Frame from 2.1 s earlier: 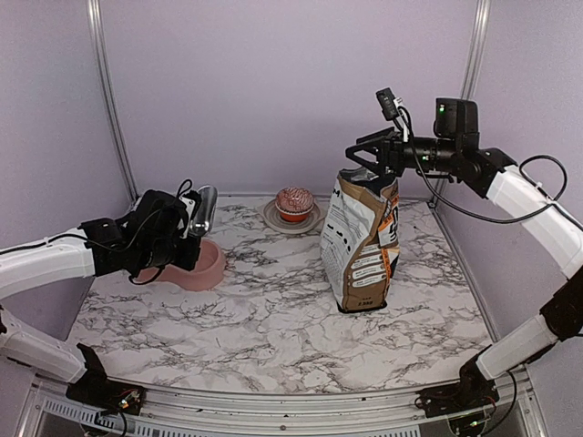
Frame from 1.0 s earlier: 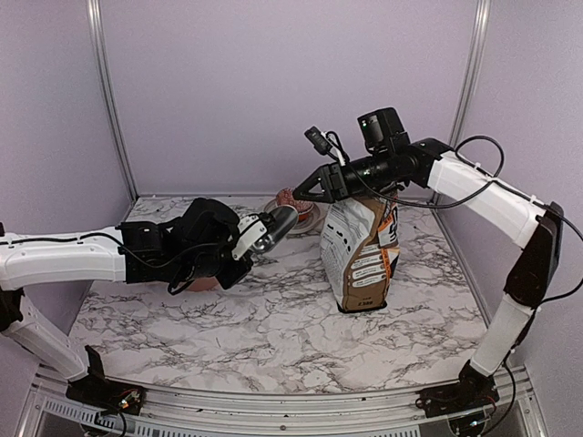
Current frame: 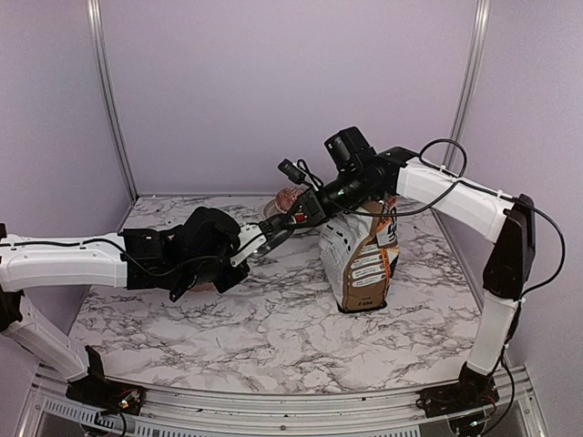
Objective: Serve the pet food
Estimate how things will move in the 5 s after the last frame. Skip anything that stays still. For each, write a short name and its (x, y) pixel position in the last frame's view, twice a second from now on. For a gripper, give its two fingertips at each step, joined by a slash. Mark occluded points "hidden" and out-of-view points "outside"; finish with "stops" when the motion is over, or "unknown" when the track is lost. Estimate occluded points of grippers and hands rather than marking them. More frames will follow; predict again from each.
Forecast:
metal scoop: (268, 238) (267, 239) (266, 239) (261, 226) (276, 198) (283, 182) (285, 169) (284, 167) (282, 171) (281, 175) (280, 178)
robot's left gripper: (242, 253)/(244, 256) (241, 254)/(243, 257) (238, 250)/(244, 260) (226, 234)/(247, 265) (209, 207)/(229, 234) (227, 196)/(235, 214) (238, 176)/(242, 186) (249, 182)/(254, 190) (250, 177)/(253, 185) (255, 181)/(258, 186) (255, 181)/(258, 185)
robot's right gripper: (280, 229)/(281, 228) (281, 231)/(281, 230) (279, 231)/(280, 231) (276, 216)/(277, 216) (299, 181)/(299, 181) (310, 171)/(310, 171) (313, 157)/(313, 157) (312, 158)/(312, 158) (308, 164)/(308, 164) (308, 165)/(308, 165) (307, 171)/(307, 170)

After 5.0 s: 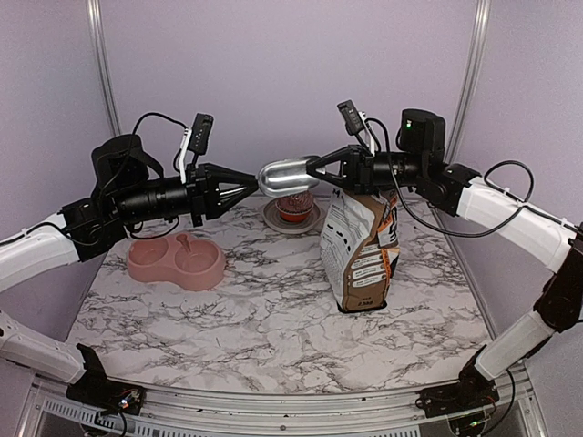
metal scoop: (280, 178) (280, 178) (280, 178) (280, 178) (279, 180) (278, 178) (277, 179) (277, 178) (262, 180) (242, 182) (225, 181)
robot's left gripper: (255, 181)/(258, 185) (256, 182)/(259, 187) (256, 181)/(259, 187) (255, 185)/(259, 191) (246, 182)/(252, 189) (247, 182)/(252, 189) (250, 183)/(254, 188) (251, 184)/(252, 186) (245, 186)/(247, 188) (220, 187)/(222, 188) (207, 188)/(210, 190)
robot's right gripper: (307, 171)/(307, 170) (307, 171)/(307, 170) (307, 170)/(307, 170) (305, 169)/(305, 169) (305, 172)/(305, 172) (304, 169)/(304, 168) (303, 171)/(303, 171) (302, 170)/(302, 170) (305, 163)/(310, 157) (327, 151)/(344, 141) (370, 127)/(400, 124)

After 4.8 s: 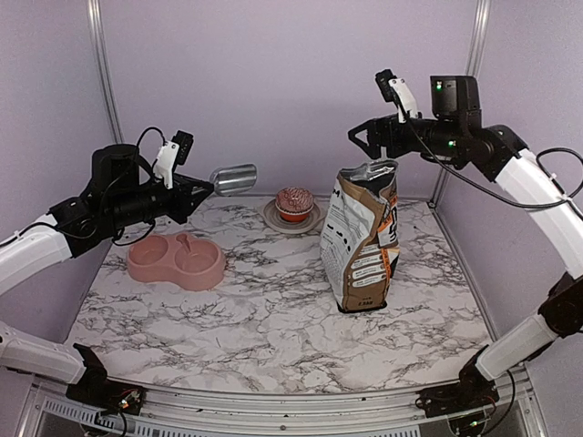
metal scoop: (228, 181) (220, 180) (213, 174) (210, 173) (209, 173) (208, 174) stops
brown and white pet food bag: (360, 240) (360, 240) (360, 240) (362, 240) (364, 240) (365, 240) (365, 237) (366, 234) (380, 227) (388, 224) (372, 233)
robot's left gripper: (210, 187)/(212, 188) (203, 186)/(206, 187) (195, 182)/(198, 183) (190, 180)/(193, 181) (190, 181)/(192, 183) stops
robot's right gripper: (350, 135)/(378, 127) (383, 149)/(411, 151) (380, 180)/(399, 185) (387, 192)/(387, 192) (389, 193)/(398, 195) (383, 183)/(396, 186) (388, 186)/(388, 186) (391, 176)/(391, 176) (405, 171)/(405, 171) (407, 163)/(407, 162) (358, 178)/(359, 178)

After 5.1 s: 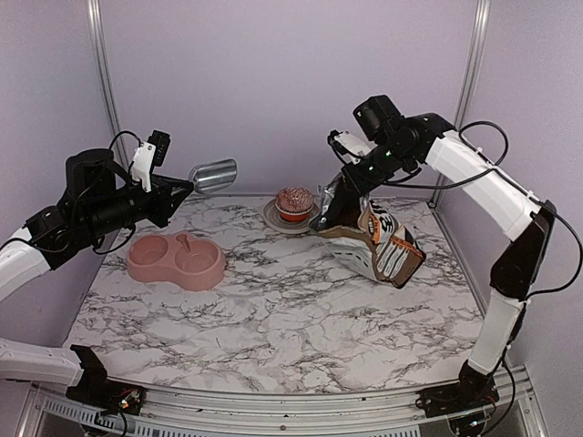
metal scoop: (207, 178) (207, 178) (211, 187) (207, 208) (204, 207) (220, 243) (239, 280) (259, 293) (277, 288) (289, 282) (293, 273)
brown and white pet food bag: (369, 235) (355, 268) (350, 280) (347, 288) (347, 268) (345, 280) (343, 284) (344, 281) stops
robot's left gripper: (188, 185)/(191, 186) (188, 185)/(191, 186) (193, 193)/(195, 194) (189, 213)/(192, 215) (187, 212)/(189, 213) (198, 235)/(200, 236) (218, 287)/(220, 288) (237, 291)/(239, 291) (260, 282)/(263, 282) (270, 283)/(273, 283) (272, 273)/(275, 273)
robot's right gripper: (346, 189)/(346, 189) (311, 258)/(311, 258) (301, 284)/(301, 284) (302, 301)/(302, 301) (296, 258)/(296, 258) (297, 285)/(297, 285) (300, 289)/(300, 289) (296, 277)/(296, 277) (299, 266)/(299, 266) (299, 270)/(299, 270) (301, 265)/(301, 265)

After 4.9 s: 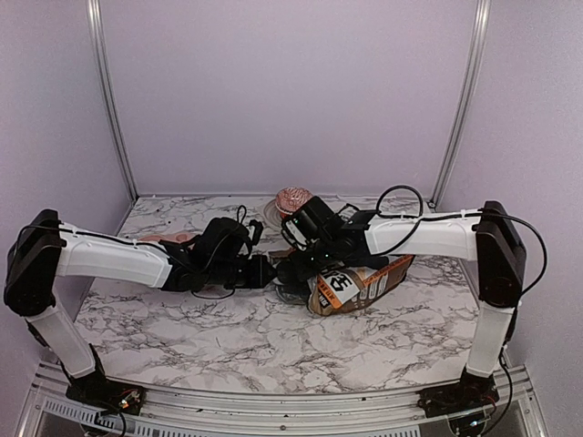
metal scoop: (292, 273) (297, 271) (302, 269) (308, 267) (312, 266) (310, 267) (308, 270) (306, 272) (305, 272) (305, 268) (303, 265)
brown and white pet food bag: (344, 277) (344, 277) (345, 277) (346, 277) (346, 278) (347, 277) (349, 274) (351, 271) (353, 268) stops
robot's left gripper: (271, 274)/(274, 273) (277, 274)/(280, 274) (286, 277)/(289, 277) (294, 276)/(297, 276) (300, 275)/(303, 274) (302, 275)/(304, 275) (293, 280)/(295, 280) (288, 278)/(290, 278) (288, 273)/(290, 272) (288, 269)/(290, 268) (287, 267)/(289, 266)
robot's right gripper: (300, 265)/(301, 265) (300, 263)/(300, 263) (303, 261)/(303, 261) (307, 260)/(307, 259) (307, 260)/(307, 260) (308, 258)/(308, 258) (311, 256)/(311, 256) (312, 254)/(312, 254) (315, 249)/(315, 249) (318, 245)/(318, 245) (318, 243)/(318, 243)

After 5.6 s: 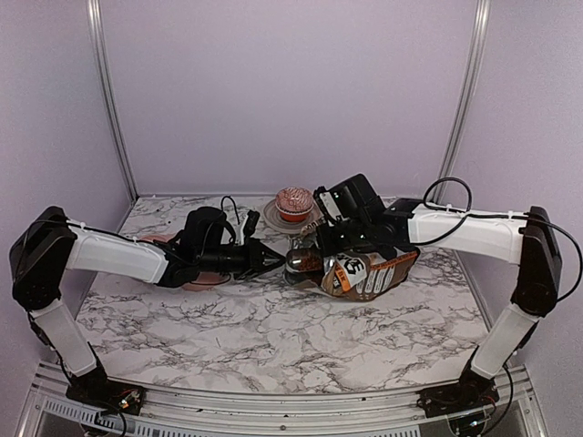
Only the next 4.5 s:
metal scoop: (301, 260) (298, 259) (297, 254) (297, 244) (297, 233) (294, 226) (293, 200) (275, 199) (254, 207) (226, 217)
brown and white pet food bag: (355, 263) (355, 261) (356, 260) (359, 255) (362, 251) (371, 248) stops
robot's left gripper: (283, 263)/(285, 262) (279, 261)/(281, 260) (278, 257)/(279, 255) (277, 248)/(278, 247) (275, 238)/(276, 236) (272, 231)/(273, 229) (268, 206)/(267, 204) (250, 209)/(250, 207) (233, 219)/(232, 217) (206, 230)/(206, 228)
robot's right gripper: (320, 240)/(320, 240) (322, 238)/(322, 238) (326, 233)/(326, 233) (331, 228)/(331, 228) (339, 221)/(339, 221) (353, 215)/(353, 215) stops

